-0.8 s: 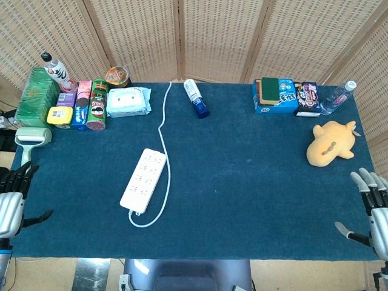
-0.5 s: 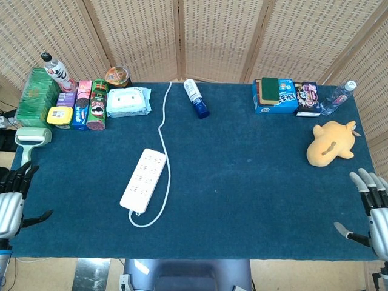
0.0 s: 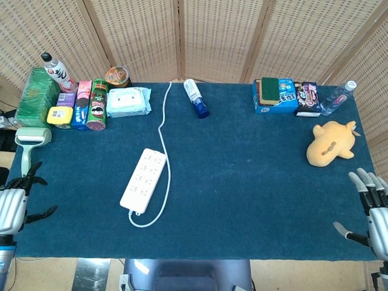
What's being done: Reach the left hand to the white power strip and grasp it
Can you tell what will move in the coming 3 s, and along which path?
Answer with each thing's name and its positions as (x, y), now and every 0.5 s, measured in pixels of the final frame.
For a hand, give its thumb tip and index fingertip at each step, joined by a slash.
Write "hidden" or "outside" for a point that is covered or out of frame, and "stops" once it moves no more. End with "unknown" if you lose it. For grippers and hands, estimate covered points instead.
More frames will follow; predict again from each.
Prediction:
left robot hand: (57, 207)/(41, 162) (82, 205)/(87, 182) (110, 211)/(116, 193) (123, 211)/(130, 198) (125, 210)/(134, 199) stops
right robot hand: (334, 223)/(350, 173) (335, 223)/(352, 173) (336, 222)/(352, 173) (338, 222)/(355, 171) stops

